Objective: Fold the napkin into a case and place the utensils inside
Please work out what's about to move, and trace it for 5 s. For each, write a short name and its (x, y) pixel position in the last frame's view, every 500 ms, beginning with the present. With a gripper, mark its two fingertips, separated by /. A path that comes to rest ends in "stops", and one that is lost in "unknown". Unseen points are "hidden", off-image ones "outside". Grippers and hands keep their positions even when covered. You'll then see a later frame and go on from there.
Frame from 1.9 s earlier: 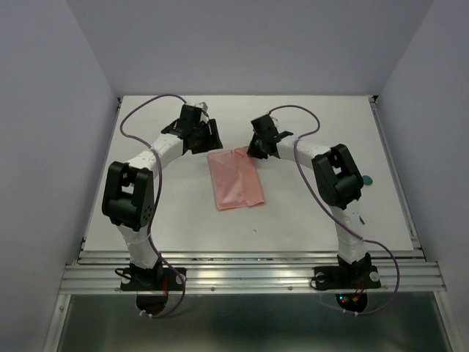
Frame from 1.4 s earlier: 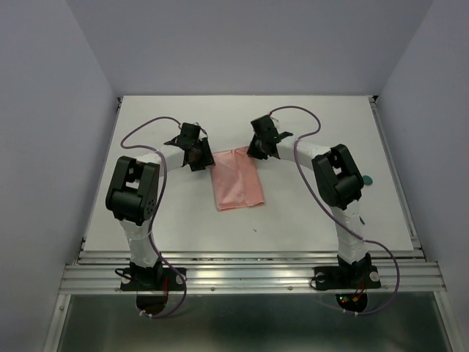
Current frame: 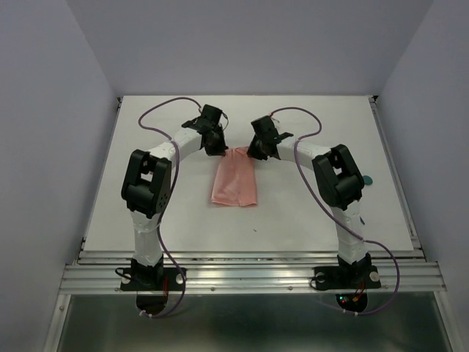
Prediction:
robot's left gripper: (225, 154)/(225, 154) (237, 151)/(237, 151) (242, 156)/(242, 156) (245, 156)/(245, 156) (249, 159)/(249, 159) (248, 164)/(248, 164) stops
robot's right gripper: (250, 155)/(250, 155) (249, 155)/(249, 155) (248, 156)/(248, 156) (249, 158)/(249, 158) (253, 163)/(253, 163) (253, 166)/(253, 166) (254, 166)/(254, 166) (254, 165)/(254, 165) (252, 160)/(254, 160) (247, 166)/(249, 165) (249, 166)/(251, 166)

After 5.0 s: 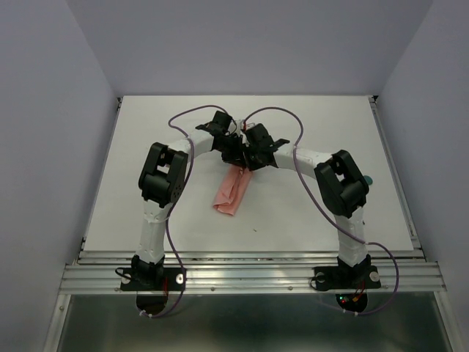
robot's left gripper: (245, 166)/(245, 166) (245, 166)/(245, 166) (243, 165)/(243, 165) (241, 165)/(241, 165) (238, 170)/(238, 170) (236, 170)/(236, 170) (234, 164)/(238, 164) (239, 164)/(239, 164) (238, 166)/(238, 166) (232, 172)/(232, 172) (234, 172)/(234, 172)
robot's right gripper: (249, 166)/(251, 166) (247, 166)/(250, 165) (248, 164)/(248, 164) (247, 163)/(247, 163) (247, 163)/(247, 163) (246, 162)/(246, 162) stops

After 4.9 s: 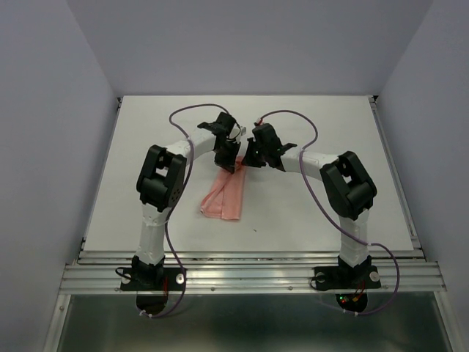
pink cloth napkin: (226, 191) (227, 190) (228, 189) (229, 188) (229, 188) (229, 188) (230, 188) (231, 187) (233, 187) stops
robot's left gripper: (234, 172)/(234, 172) (235, 171)/(235, 171) (237, 170)/(237, 170) (237, 170)/(237, 170) (237, 169)/(237, 169) (238, 169)/(238, 169) (241, 168)/(241, 168) (243, 167)/(243, 167) stops

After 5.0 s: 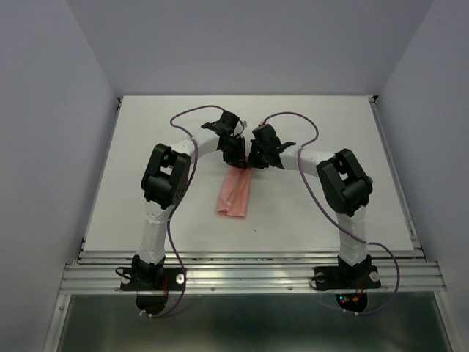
robot's left gripper: (244, 168)/(246, 168) (241, 169)/(247, 169) (239, 164)/(239, 164) (238, 162)/(238, 162) (242, 166)/(242, 166) (243, 166)/(243, 166) (244, 166)/(244, 166) (246, 166)/(246, 166) (245, 167)/(246, 167) (240, 162)/(241, 162) (230, 169)/(231, 169)

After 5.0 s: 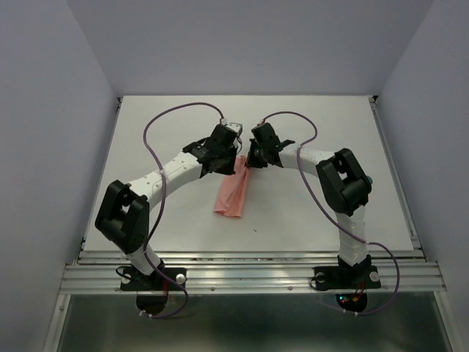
pink cloth napkin: (233, 187) (233, 187) (233, 187) (233, 187) (234, 187) (235, 187) (239, 187) (240, 187) stops
robot's left gripper: (230, 169)/(231, 169) (232, 180)/(241, 185) (228, 197)/(238, 204) (227, 199)/(230, 201) (232, 201)/(232, 201) (236, 195)/(236, 195) (240, 196)/(240, 196) (241, 196)/(241, 196) (244, 196)/(244, 196) stops
robot's right gripper: (246, 165)/(246, 165) (246, 165)/(246, 165) (246, 165)/(246, 165) (246, 165)/(246, 165) (246, 165)/(246, 165) (245, 165)/(245, 165) (247, 161)/(247, 161) (247, 161)/(247, 161) (248, 162)/(249, 162) (246, 161)/(258, 164) (244, 181)/(261, 185)

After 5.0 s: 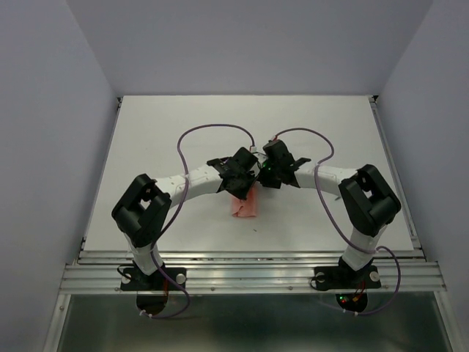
pink cloth napkin: (244, 186) (244, 188) (240, 188) (238, 188) (236, 189) (232, 191) (232, 192) (232, 192) (234, 192) (237, 193) (238, 193)
robot's left gripper: (245, 196)/(245, 196) (243, 199)/(243, 199) (242, 199)/(242, 199) (241, 197)/(241, 197) (230, 191)/(243, 197) (237, 197)/(237, 197) (238, 202)/(238, 202) (231, 203)/(231, 203) (232, 206)/(232, 206) (239, 208)/(239, 208) (242, 206)/(242, 206)
robot's right gripper: (244, 181)/(261, 185) (241, 185)/(254, 190) (242, 191)/(247, 193) (239, 191)/(241, 192) (240, 193)/(240, 193) (235, 193)/(235, 193) (235, 194)/(235, 194) (236, 195)/(236, 195) (236, 194)/(237, 195) (236, 195)/(245, 199) (238, 200)/(244, 203)

